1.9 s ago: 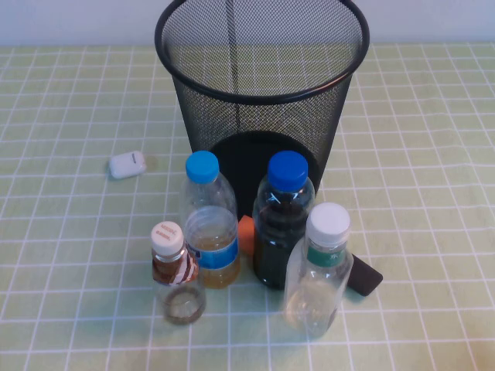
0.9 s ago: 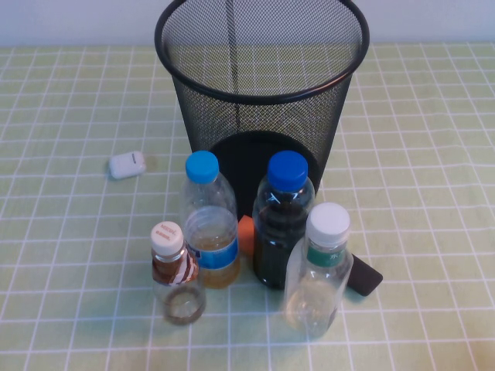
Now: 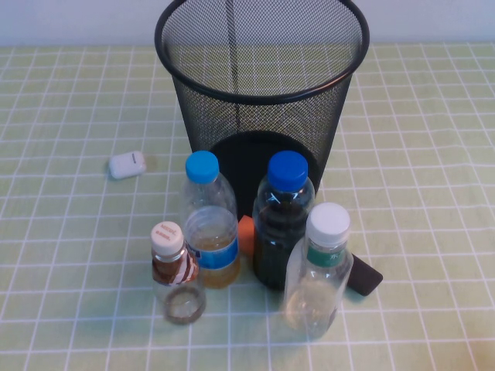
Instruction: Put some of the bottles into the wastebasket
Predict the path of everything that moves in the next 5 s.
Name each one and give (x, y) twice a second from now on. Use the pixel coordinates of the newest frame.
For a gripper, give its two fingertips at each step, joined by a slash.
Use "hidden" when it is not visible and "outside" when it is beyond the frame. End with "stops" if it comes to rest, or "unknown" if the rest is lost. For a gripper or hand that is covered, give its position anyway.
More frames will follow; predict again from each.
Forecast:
small Nescafe bottle with brown label: (178, 274) (178, 274) (178, 274) (178, 274) (178, 274) (178, 274) (178, 274) (178, 274) (177, 273) (171, 272) (154, 274)
robot's left gripper: outside (70, 254)/(70, 254) (130, 242)/(131, 242) (145, 295)/(175, 321) (157, 266)/(204, 301) (166, 251)/(213, 279) (174, 256)/(220, 280) (182, 261)/(227, 284) (186, 264)/(216, 278) (182, 267)/(207, 277) (149, 280)/(174, 288)

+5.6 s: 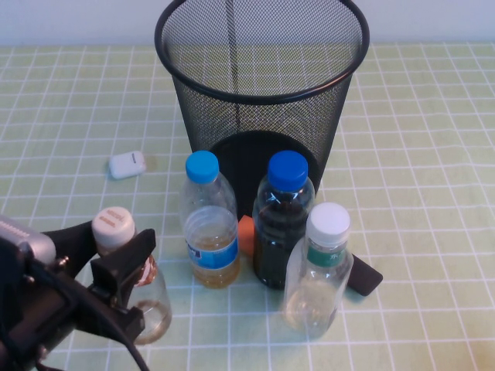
small Nescafe bottle with brown label: (134, 276) (109, 261) (63, 214) hidden (237, 37) (249, 78) (257, 100) (262, 116) stops
robot's left gripper: (148, 258)/(175, 271) (147, 274)/(173, 288) (70, 32)/(110, 50) outside outside/(307, 1) (272, 41)/(309, 58) outside (65, 80)/(65, 80) (86, 235)/(86, 235) (140, 257)/(140, 258) (140, 257)/(140, 258)

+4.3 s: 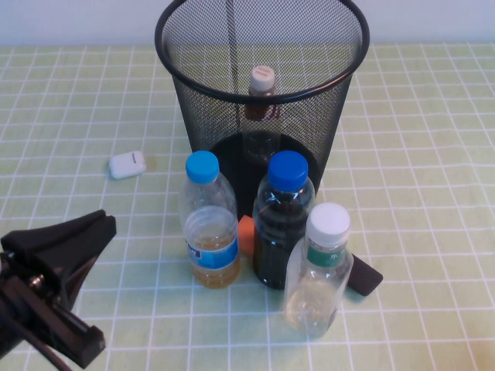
robot's right gripper: outside outside outside outside (398, 258)/(399, 258) (354, 269)/(356, 267) (340, 284)/(383, 237) (315, 244)/(362, 212) (300, 232)/(350, 204) (298, 232)/(339, 209) (312, 221)/(329, 212)

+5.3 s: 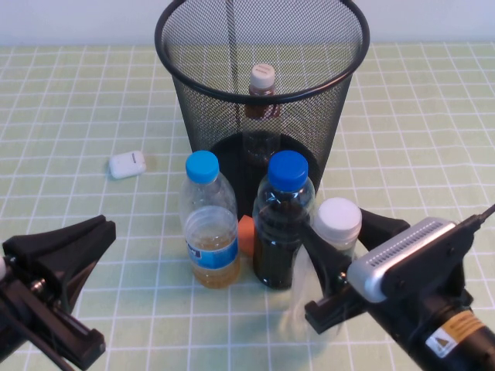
small Nescafe bottle with brown label: (262, 116) (262, 116) (262, 116) (262, 116) (262, 116) (262, 116) (260, 117) (261, 121) (291, 129) (283, 155) (282, 160)
clear bottle with white cap and green label: (325, 272) hidden hidden hidden (251, 25) (270, 42) (283, 80) (236, 142) (253, 133) stops
robot's left gripper: (135, 261)/(135, 261) (135, 261)/(135, 261) (135, 261)/(135, 261) (135, 261)/(135, 261) (135, 261)/(136, 261) (136, 261)/(136, 261) (138, 259)/(138, 259) (138, 258)/(138, 258) (19, 279)/(19, 279) (32, 349)/(32, 349) (38, 368)/(38, 368)
robot's right gripper: (324, 230)/(338, 221) (480, 80)/outside outside outside outside outside outside outside outside (121, 3)/(122, 1) (98, 2)/(100, 1)

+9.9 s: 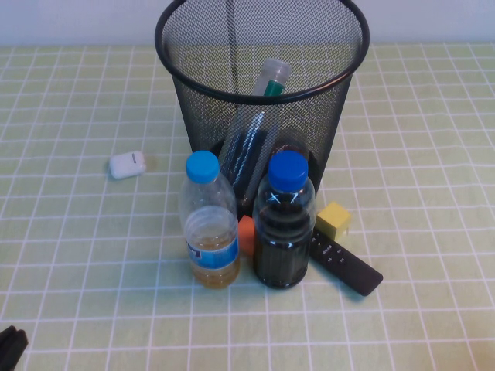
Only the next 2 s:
robot's left gripper: (31, 368)/(31, 368) (3, 331)/(3, 332) outside stops

